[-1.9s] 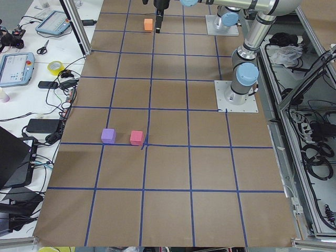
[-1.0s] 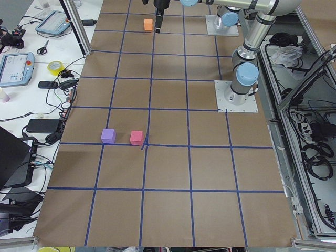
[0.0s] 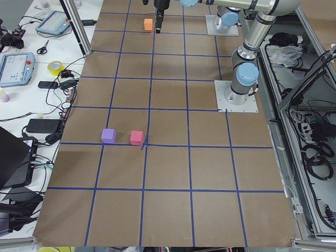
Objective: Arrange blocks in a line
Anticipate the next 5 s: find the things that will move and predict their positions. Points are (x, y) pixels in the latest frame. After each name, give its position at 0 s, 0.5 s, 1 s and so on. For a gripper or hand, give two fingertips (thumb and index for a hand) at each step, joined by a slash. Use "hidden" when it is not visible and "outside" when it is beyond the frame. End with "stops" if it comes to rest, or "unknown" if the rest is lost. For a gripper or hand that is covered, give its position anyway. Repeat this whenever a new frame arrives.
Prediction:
orange block: (149, 25) (149, 25) (149, 25) (149, 25) (149, 25) (148, 24) (147, 24) (143, 33) (140, 41) (140, 46) (139, 52)
robot's right gripper: outside outside (156, 7)/(157, 0) (149, 19)/(151, 12) (148, 27)/(150, 20) (148, 31)/(149, 24) (145, 29)/(146, 25) (140, 35)/(142, 31) (138, 50)/(139, 47) (139, 57)/(140, 53) (137, 56)/(139, 50)

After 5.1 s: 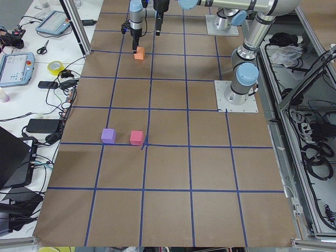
orange block: (139, 53) (139, 53) (139, 53) (139, 53) (139, 53) (139, 53) (139, 53) (138, 52) (133, 59) (124, 73) (123, 100)
human hand: outside outside outside outside outside outside (6, 10)/(5, 13) outside outside outside (16, 4)/(16, 7)
robot's left gripper: (158, 36)/(159, 26) (146, 42)/(147, 32) (136, 55)/(138, 45) (132, 59)/(133, 50) (133, 52)/(135, 43) (135, 54)/(137, 46) (137, 57)/(139, 49) (137, 57)/(139, 52) (133, 56)/(134, 51) (122, 73)/(123, 68) (122, 104)/(123, 98)
robot's right gripper: (137, 55)/(138, 48) (139, 42)/(141, 35) (144, 18)/(146, 11) (151, 6)/outside (155, 0)/outside outside outside outside outside outside outside

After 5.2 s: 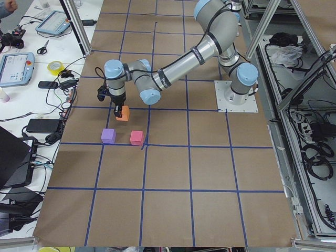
orange block: (122, 113) (122, 122) (121, 130) (122, 135) (123, 136) stops
robot's left gripper: (120, 116)/(122, 110) (118, 133)/(120, 126) (117, 138)/(119, 130) (120, 139)/(122, 132) (121, 141)/(122, 133) (122, 142)/(124, 134) (122, 142)/(123, 135) (121, 145)/(124, 132) (118, 136)/(122, 123) (128, 105)/(132, 91) (148, 72)/(149, 60)

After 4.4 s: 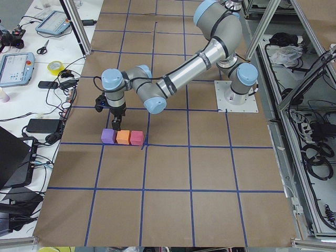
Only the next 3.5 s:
robot's left gripper: (125, 113)/(129, 99) (144, 77)/(146, 64) (154, 51)/(153, 41) (151, 38)/(152, 28) (151, 35)/(151, 25) (153, 34)/(154, 24) stops

